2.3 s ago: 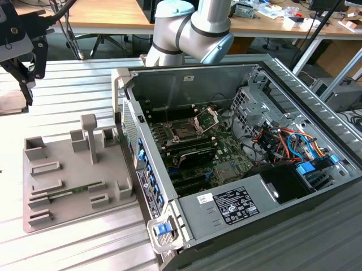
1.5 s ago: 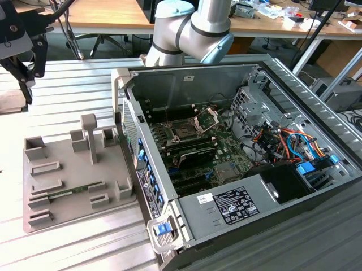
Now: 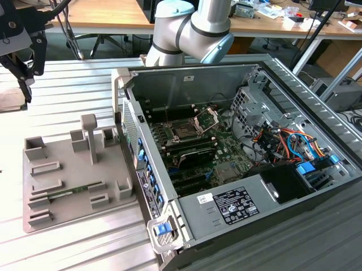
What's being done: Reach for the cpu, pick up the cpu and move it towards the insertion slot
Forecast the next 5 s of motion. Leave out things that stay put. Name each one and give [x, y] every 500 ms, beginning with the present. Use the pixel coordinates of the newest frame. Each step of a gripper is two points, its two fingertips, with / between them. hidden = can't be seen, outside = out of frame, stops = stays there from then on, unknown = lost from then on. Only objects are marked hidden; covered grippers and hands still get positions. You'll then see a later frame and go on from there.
silver CPU chip: [7, 100] [7, 99] [6, 99] [7, 99] [7, 99] [10, 98] [13, 98] [16, 98] [19, 98] [22, 98] [25, 98]
gripper: [26, 95]/outside [26, 95]/outside [26, 94]/outside [26, 94]/outside [27, 94]/outside [30, 93]/outside [32, 93]/outside [35, 93]/outside [38, 93]/[3, 98] [41, 93]/[5, 97] [43, 92]/[8, 97]

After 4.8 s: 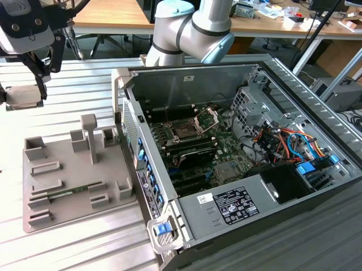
silver CPU chip: [24, 98] [27, 97] [30, 97] [33, 97] [36, 96] [39, 96] [42, 96] [45, 96] [48, 96] [51, 95] [54, 95]
gripper: [42, 93]/[7, 97] [44, 92]/[10, 97] [47, 92]/[13, 97] [50, 92]/[16, 97] [53, 92]/[19, 96] [56, 91]/[23, 96] [58, 91]/[25, 96] [61, 91]/[28, 96] [63, 91]/[31, 95] [67, 91]/[34, 95] [69, 90]/[37, 95]

